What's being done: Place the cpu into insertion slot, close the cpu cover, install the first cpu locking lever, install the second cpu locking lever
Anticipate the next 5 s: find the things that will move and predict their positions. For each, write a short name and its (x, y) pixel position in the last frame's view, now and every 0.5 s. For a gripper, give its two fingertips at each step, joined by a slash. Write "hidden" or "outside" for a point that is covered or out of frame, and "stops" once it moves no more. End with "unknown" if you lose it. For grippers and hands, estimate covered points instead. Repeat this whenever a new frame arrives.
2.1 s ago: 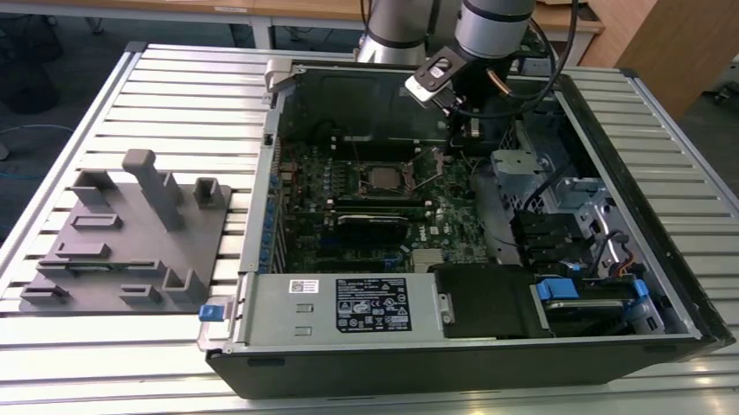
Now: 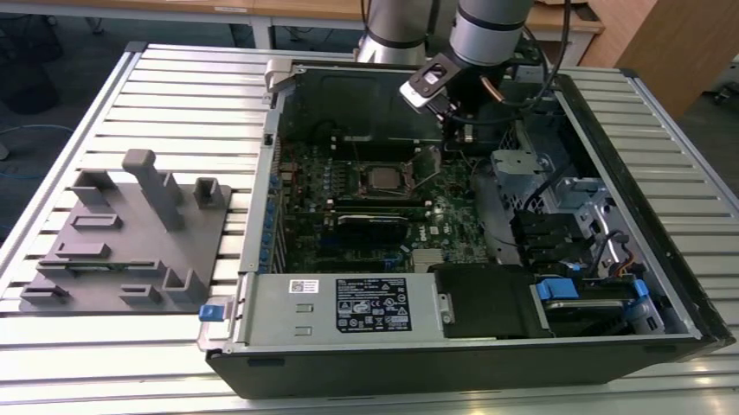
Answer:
metal CPU cover: (424, 167) (416, 166) (412, 165) (409, 165) (401, 169) (393, 173) (385, 178) stops
gripper: (444, 163)/(444, 163) (435, 163)/(435, 163) (426, 163)/(426, 163) (422, 163)/(422, 163) (419, 163)/(419, 163) (414, 163)/(414, 163) (407, 164)/(407, 163) (405, 164)/(405, 164) stops

